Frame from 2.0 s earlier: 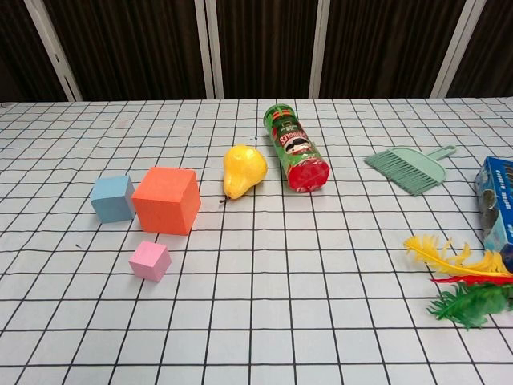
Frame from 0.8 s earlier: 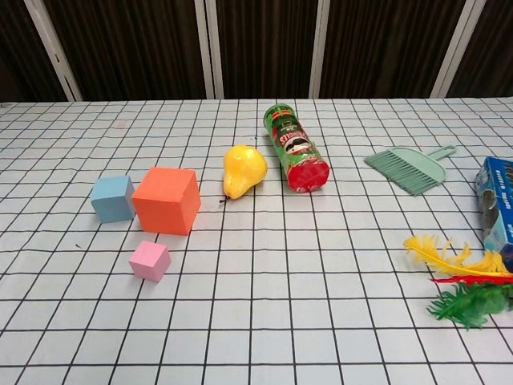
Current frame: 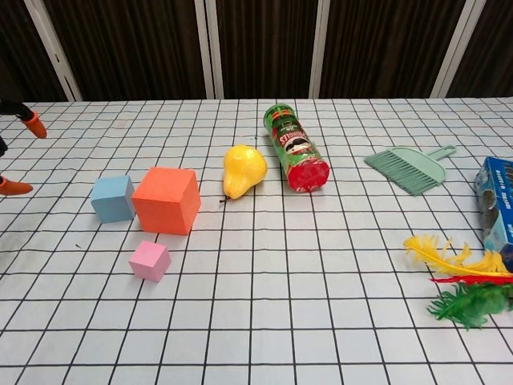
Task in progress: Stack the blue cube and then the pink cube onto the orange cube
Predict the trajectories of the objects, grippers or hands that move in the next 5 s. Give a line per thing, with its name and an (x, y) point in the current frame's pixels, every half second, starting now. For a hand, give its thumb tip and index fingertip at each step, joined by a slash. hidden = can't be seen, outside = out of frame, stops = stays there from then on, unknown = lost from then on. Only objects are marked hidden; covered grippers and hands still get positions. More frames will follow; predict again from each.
blue cube: (114, 199) (114, 199) (121, 196) (123, 193) (123, 193) (124, 193) (124, 191) (128, 190) (130, 183) (126, 150) (153, 160)
robot hand with orange fingertips: (31, 188)/(44, 136) (78, 194)/(87, 148) (104, 198)/(115, 160) (116, 206)/(125, 162) (113, 199)/(122, 158) (115, 197)/(122, 162) (115, 199)/(121, 166) (122, 199)/(129, 168) (125, 193)/(132, 162) (114, 161)/(122, 125) (142, 170)/(150, 135)

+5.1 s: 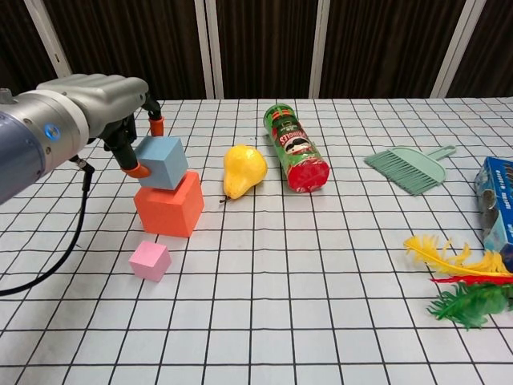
robot hand with orange fingertips: (149, 172)/(158, 138) (147, 175)/(156, 140) (147, 179)/(156, 145) (145, 177)/(153, 142) (146, 179)/(154, 144) (148, 183)/(157, 148) (143, 186)/(160, 130) (99, 180)/(122, 117) (65, 253)/(98, 193) (95, 282)/(128, 226) (118, 283)/(148, 231)

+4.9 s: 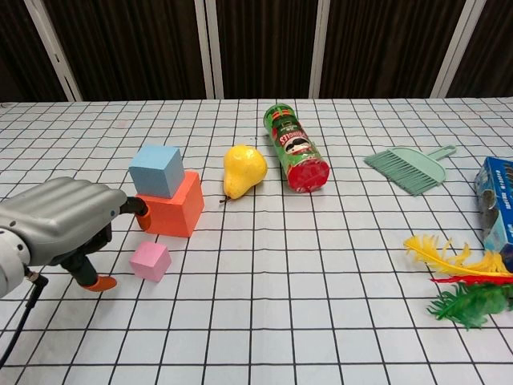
pink cube: (150, 261) (150, 261) (150, 261) (149, 263) (148, 258) (147, 218) (144, 144) (138, 130) (138, 131) (144, 138) (145, 140)
robot hand with orange fingertips: (115, 282)/(147, 229) (128, 285)/(155, 237) (134, 280)/(156, 241) (143, 276)/(160, 247) (145, 268)/(160, 242) (143, 228)/(158, 201) (140, 153)/(155, 124) (135, 138)/(147, 112) (137, 137)/(146, 113) (143, 145)/(152, 122) (145, 146)/(153, 124)

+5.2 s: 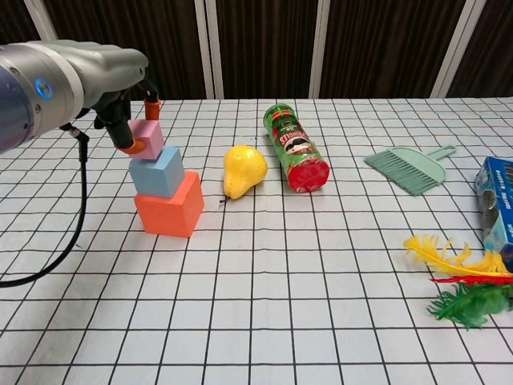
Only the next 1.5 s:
robot hand with orange fingertips: (144, 145)/(152, 123) (146, 149)/(154, 127) (149, 154)/(159, 128) (143, 156)/(165, 99)

